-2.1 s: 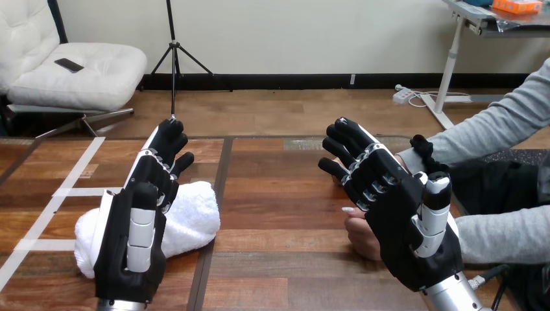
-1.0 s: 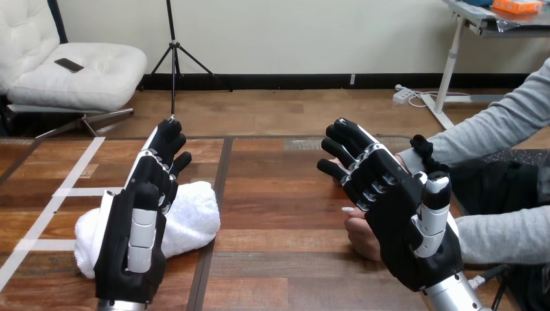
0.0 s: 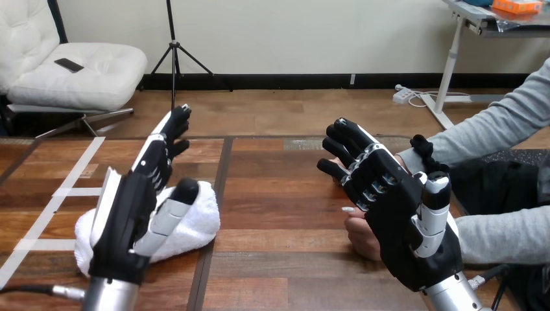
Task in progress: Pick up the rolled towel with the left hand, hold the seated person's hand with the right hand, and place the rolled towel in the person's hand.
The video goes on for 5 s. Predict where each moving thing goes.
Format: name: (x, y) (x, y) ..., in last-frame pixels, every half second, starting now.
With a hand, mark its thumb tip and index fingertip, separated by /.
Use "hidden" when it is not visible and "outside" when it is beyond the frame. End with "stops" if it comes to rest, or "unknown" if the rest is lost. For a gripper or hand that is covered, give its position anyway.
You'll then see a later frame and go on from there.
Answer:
left robot hand: (191, 182)/(187, 107) (218, 182)/(195, 98) (234, 171)/(199, 85) (240, 169)/(198, 82) (241, 178)/(195, 94) (244, 191)/(202, 107) (243, 199)/(208, 118) (240, 205)/(210, 129) (235, 213)/(208, 140) (230, 220)/(204, 149) (228, 221)/(201, 151)

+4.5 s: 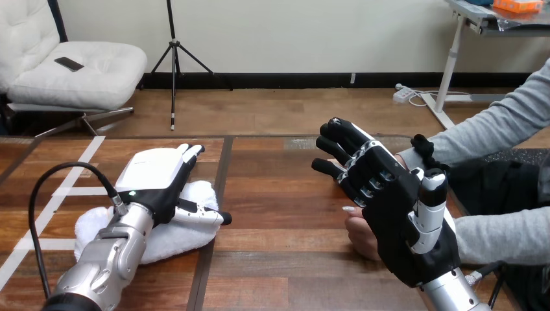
rolled white towel: (147, 229) (147, 229) (146, 229) (146, 230) (145, 230) (144, 231) (140, 232) (130, 230) (123, 228) (134, 231) (148, 235)
left robot hand: (230, 220)/(204, 149) (228, 221)/(201, 151) (225, 222)/(197, 154) (222, 233)/(197, 170) (220, 242)/(197, 182) (219, 243)/(197, 183) (212, 247)/(190, 187) (194, 251)/(178, 189) (184, 251)/(172, 188) (197, 250)/(183, 187) (213, 249)/(196, 187)

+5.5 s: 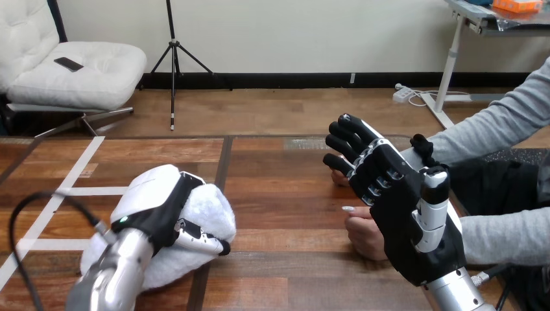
rolled white towel: (160, 242) (178, 235) (183, 216) (178, 198) (178, 194) (181, 197) (184, 198) (186, 199) stops
left robot hand: (229, 249)/(205, 186) (242, 231)/(201, 170) (243, 203)/(184, 145) (234, 182)/(162, 124) (234, 179)/(157, 120) (235, 180)/(159, 122) (239, 180)/(162, 123) (241, 181)/(164, 125) (241, 184)/(164, 127) stops
right robot hand: (437, 170)/(344, 116) (428, 173)/(342, 123) (421, 178)/(343, 133) (414, 177)/(343, 133) (402, 171)/(341, 127) (404, 160)/(353, 119) (403, 161)/(364, 122) (393, 171)/(368, 134) (388, 196)/(374, 150) (383, 220)/(381, 166) (389, 243)/(388, 179)

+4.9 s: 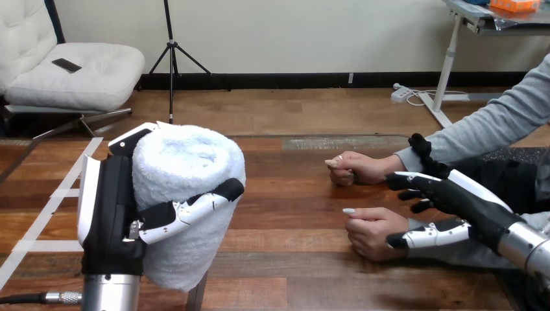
right robot hand: (388, 241)/(387, 178) (397, 250)/(393, 184) (401, 262)/(394, 192) (407, 268)/(395, 197) (408, 268)/(395, 198) (408, 269)/(394, 202) (406, 268)/(395, 208) (405, 267)/(397, 211) (402, 265)/(400, 210) (401, 262)/(401, 209) (399, 258)/(401, 209)
human hand (nearer) on the right: (344, 210)/(352, 226) (344, 210)/(352, 226) (344, 210)/(352, 226) (344, 210)/(352, 226) (343, 210)/(352, 226) (342, 211)/(351, 226) (339, 212)/(349, 227) (335, 214)/(346, 228) (329, 220)/(340, 231) (326, 220)/(337, 231) (325, 217)/(336, 229)

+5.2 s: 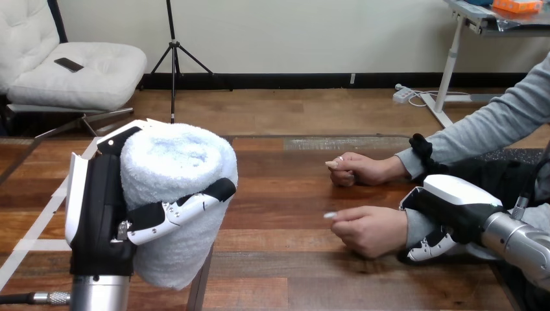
rolled white towel: (176, 201) (177, 201) (177, 201) (177, 203) (178, 204) (185, 200) (194, 194) (203, 184) (214, 181) (221, 180) (223, 179)
left robot hand: (233, 186)/(150, 125) (233, 186)/(151, 125) (234, 186)/(151, 125) (234, 186)/(152, 126) (234, 187)/(153, 128) (237, 181)/(162, 126) (242, 174)/(172, 123) (249, 164)/(184, 116) (256, 159)/(195, 113) (262, 155)/(202, 113) (263, 152)/(204, 113)
right robot hand: (399, 257)/(400, 209) (394, 248)/(400, 201) (389, 239)/(400, 194) (387, 235)/(398, 191) (384, 230)/(396, 188) (384, 229)/(396, 187) (383, 228)/(395, 186) (382, 230)/(396, 188) (382, 234)/(395, 190) stops
human hand (nearer) on the right: (325, 216)/(336, 229) (331, 199)/(339, 215) (337, 183)/(342, 201) (333, 180)/(339, 198) (329, 178)/(335, 194) (328, 177)/(333, 194) (326, 174)/(325, 192) (326, 171)/(311, 193) (326, 172)/(308, 200) (324, 174)/(306, 204) (322, 175)/(303, 204)

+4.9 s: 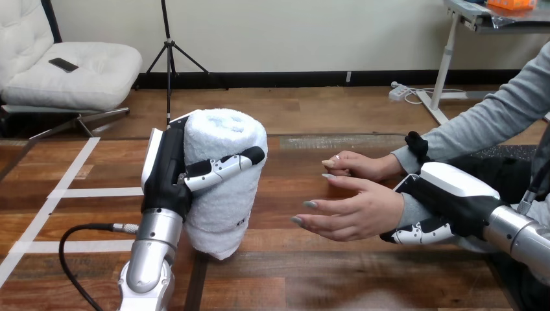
rolled white towel: (223, 180) (224, 178) (235, 170) (246, 163) (260, 159) (272, 157) (278, 157) stops
left robot hand: (263, 153)/(204, 113) (264, 149)/(205, 113) (273, 139)/(213, 106) (282, 129)/(220, 99) (295, 123)/(231, 95) (308, 121)/(242, 95) (313, 121)/(247, 95) stops
right robot hand: (380, 236)/(393, 192) (379, 237)/(391, 192) (378, 236)/(390, 192) (376, 235)/(389, 191) (375, 235)/(388, 191) (373, 235)/(387, 190) (370, 231)/(384, 188) (365, 229)/(380, 186) (360, 230)/(374, 187) (352, 227)/(367, 185) (346, 223)/(362, 180)
human hand (nearer) on the right: (322, 175)/(303, 204) (321, 176)/(303, 205) (320, 174)/(301, 202) (319, 171)/(300, 199) (325, 161)/(300, 195) (329, 152)/(299, 195) (327, 149)/(299, 189) (323, 149)/(300, 186) (318, 150)/(295, 186) (314, 152)/(285, 185) (312, 149)/(278, 180)

